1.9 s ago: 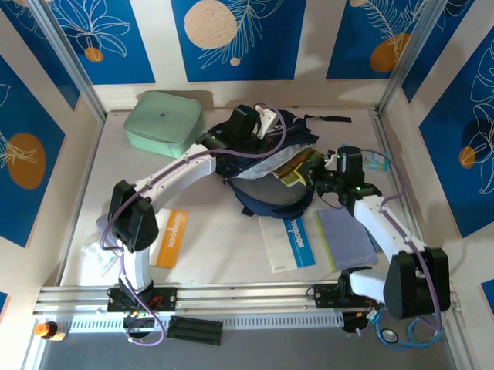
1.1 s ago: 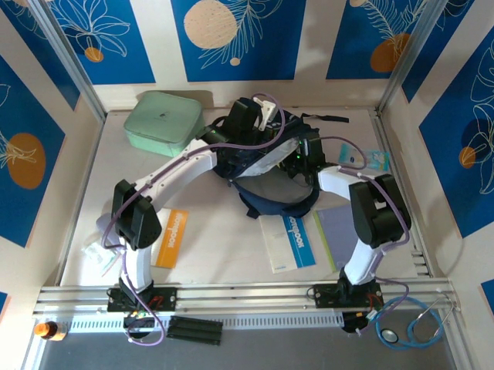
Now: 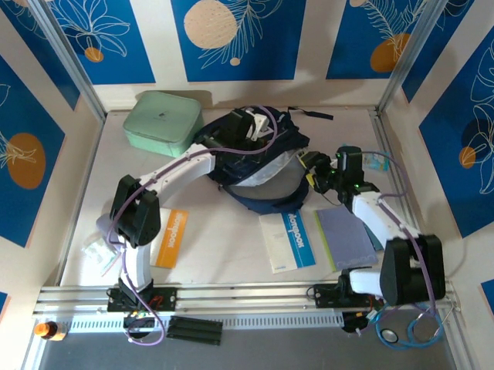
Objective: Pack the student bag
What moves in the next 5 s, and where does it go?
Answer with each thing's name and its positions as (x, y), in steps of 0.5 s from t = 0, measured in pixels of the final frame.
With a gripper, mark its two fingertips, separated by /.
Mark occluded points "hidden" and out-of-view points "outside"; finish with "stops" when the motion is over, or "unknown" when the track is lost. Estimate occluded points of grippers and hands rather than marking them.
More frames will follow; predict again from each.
orange and white notebook: (161, 237) (161, 237) (161, 237) (161, 237) (179, 225) (193, 215) (194, 216) (197, 218) stops
robot's left gripper: (263, 147)/(263, 147) (237, 163)/(258, 166) (165, 203)/(190, 192) (165, 238)/(188, 223) (186, 235)/(206, 218) (195, 214)/(213, 197) (180, 228)/(198, 216) (189, 236)/(203, 225) (175, 227)/(189, 218) (177, 230)/(189, 221) (181, 228)/(190, 221)
robot's right gripper: (303, 160)/(309, 175) (299, 160)/(318, 177) (274, 166)/(296, 178) (265, 168)/(287, 179) (264, 168)/(287, 179) (241, 179)/(261, 185) (205, 196)/(216, 196) (200, 200)/(209, 199) stops

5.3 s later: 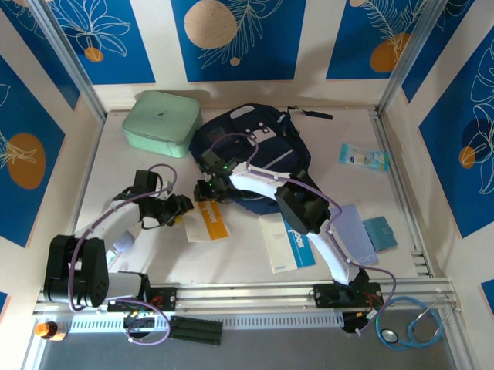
orange and white notebook: (202, 216) (193, 200) (192, 179) (219, 142) (233, 135) (243, 133) (253, 131) (275, 137) (314, 153) (345, 166) (346, 166)
robot's left gripper: (185, 216)/(193, 209) (188, 214)/(188, 214) (180, 174)/(180, 173) (212, 140)/(212, 140) (223, 135)/(224, 135) (224, 133)/(224, 132) (225, 138)/(226, 130) (242, 151)/(263, 146) (262, 166)/(281, 174) (267, 172)/(278, 181) (269, 173)/(277, 181)
robot's right gripper: (200, 200)/(209, 200) (201, 199)/(211, 198) (235, 161)/(255, 161) (259, 157)/(270, 171) (248, 145)/(252, 161) (245, 137)/(246, 147) (250, 142)/(250, 143) (296, 145)/(296, 145) (328, 167)/(329, 167) (347, 174)/(347, 175) (347, 173)/(348, 174)

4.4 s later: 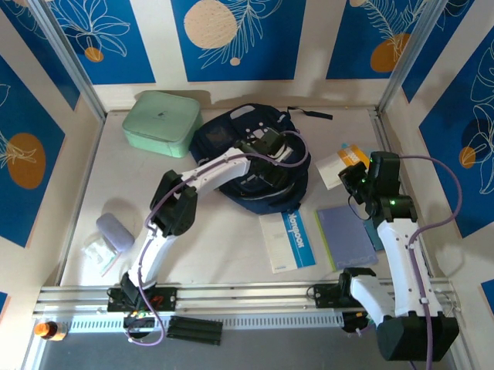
navy blue backpack: (250, 158) (250, 158) (250, 158) (251, 159) (252, 161) (252, 161) (252, 162) (249, 162) (243, 161) (237, 160) (236, 161)
orange and white notebook: (345, 166) (346, 166) (347, 166) (338, 166) (316, 168) (283, 164) (266, 161) (251, 156) (247, 155) (248, 156) hidden
mint green lunch box: (162, 124) (162, 124) (162, 124) (162, 124) (162, 124) (162, 124) (162, 124) (161, 124) (158, 124) (153, 124) (149, 124)
robot's left gripper: (266, 171)/(279, 180) (268, 173)/(278, 181) (272, 175)/(276, 179) (273, 165)/(273, 165) (267, 142)/(268, 142) (267, 142)/(267, 142) (262, 141)/(262, 141) (255, 137)/(256, 137) (246, 137)/(246, 137) (241, 158)/(243, 159) (226, 188)/(246, 187)
robot's right gripper: (346, 173)/(346, 174) (348, 173)/(348, 173) (347, 173)/(348, 174) (348, 173)/(349, 174) (323, 176)/(323, 176) (289, 173)/(289, 173) (277, 173)/(278, 173) (260, 154)/(262, 158) (259, 161)/(269, 176) (287, 184)/(302, 196) (285, 211)/(298, 219)

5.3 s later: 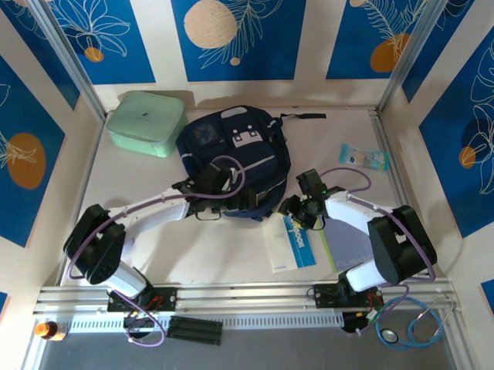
blue and white notebook: (288, 240) (293, 240) (293, 240) (292, 241) (292, 242) (294, 238) (286, 233) (281, 229) (272, 209) (256, 156) (257, 145)
robot's left gripper: (231, 205)/(253, 202) (249, 224)/(272, 224) (265, 229)/(281, 230) (269, 231)/(280, 232) (272, 232)/(281, 232) (279, 225)/(286, 225) (278, 223)/(285, 223) (269, 222)/(272, 222) (263, 204)/(263, 204) (247, 145)/(247, 144) (247, 133)/(247, 133)
robot's right gripper: (284, 214)/(296, 222) (302, 216)/(315, 226) (298, 223)/(311, 233) (298, 230)/(310, 241) (298, 232)/(310, 243) (298, 231)/(310, 243) (291, 225)/(301, 236) (287, 221)/(296, 231) (293, 202)/(304, 215) (287, 165)/(297, 184) (276, 151)/(279, 167)

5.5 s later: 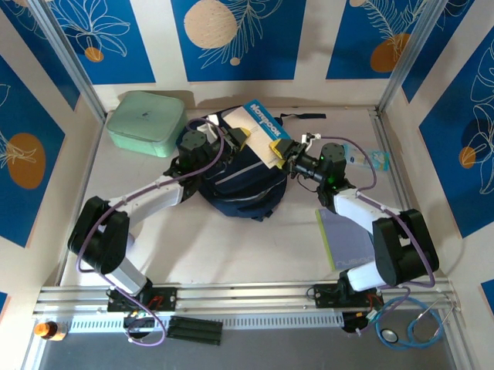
blue and white notebook: (258, 133) (269, 146) (307, 145) (312, 150) (316, 155) (320, 157) (323, 164) (301, 169) (266, 167) (248, 162) (239, 161)
robot's left gripper: (248, 133)/(249, 133) (236, 157)/(246, 145) (238, 156)/(263, 164) (243, 172)/(256, 185) (245, 175)/(253, 184) (249, 179)/(253, 184) (246, 163)/(247, 163) (246, 152)/(247, 152) (248, 149)/(248, 149) (242, 144)/(243, 144) (241, 143)/(241, 143)
robot's right gripper: (272, 144)/(272, 151) (279, 152)/(279, 152) (317, 151)/(318, 152) (323, 159)/(324, 159) (326, 160)/(326, 161) (329, 162)/(329, 162) (336, 170)/(336, 171) (308, 176)/(308, 176) (274, 170)/(275, 171) (261, 169)/(261, 169) (251, 158)/(254, 166)

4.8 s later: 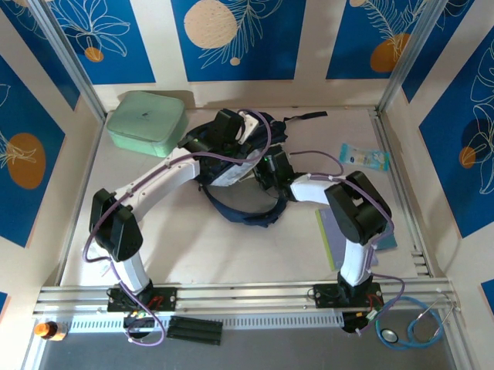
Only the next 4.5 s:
purple notebook with green spine: (347, 238) (347, 238) (347, 238) (346, 236) (343, 225) (340, 214) (337, 205) (335, 206) (323, 208) (318, 209)
robot's left gripper: (242, 144)/(242, 144) (240, 143)/(240, 143) (237, 147)/(238, 147) (230, 164)/(242, 172) (254, 174)/(277, 183) (258, 176)/(282, 181) (284, 187)/(305, 186) (299, 195)/(320, 193) (294, 204)/(310, 203) (294, 204)/(307, 203)
robot's right gripper: (255, 166)/(256, 167) (250, 158)/(257, 174) (264, 173)/(276, 189) (305, 187)/(322, 202) (318, 204)/(333, 221) (312, 197)/(325, 214) (317, 171)/(328, 186) (336, 187)/(347, 203) (320, 190)/(331, 206) (316, 193)/(326, 209)

